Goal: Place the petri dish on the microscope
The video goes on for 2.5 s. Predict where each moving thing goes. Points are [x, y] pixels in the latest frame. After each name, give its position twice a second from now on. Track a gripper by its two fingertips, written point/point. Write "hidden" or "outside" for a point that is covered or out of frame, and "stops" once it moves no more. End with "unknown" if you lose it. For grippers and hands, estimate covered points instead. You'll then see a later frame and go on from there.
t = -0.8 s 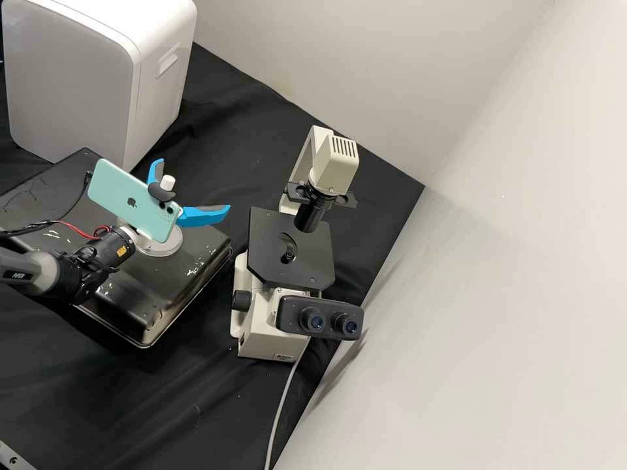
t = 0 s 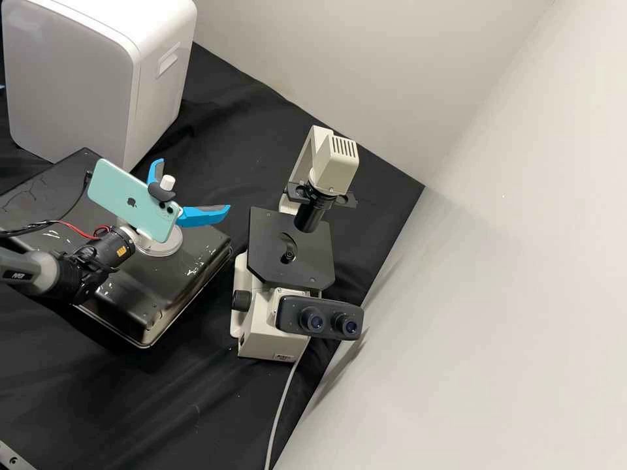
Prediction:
left gripper with blue fingers: [4, 87]/[0, 29] [4, 128]/[0, 64] [17, 150]/[0, 78] [21, 160]/[3, 85] [32, 156]/[15, 86] [24, 146]/[11, 83]

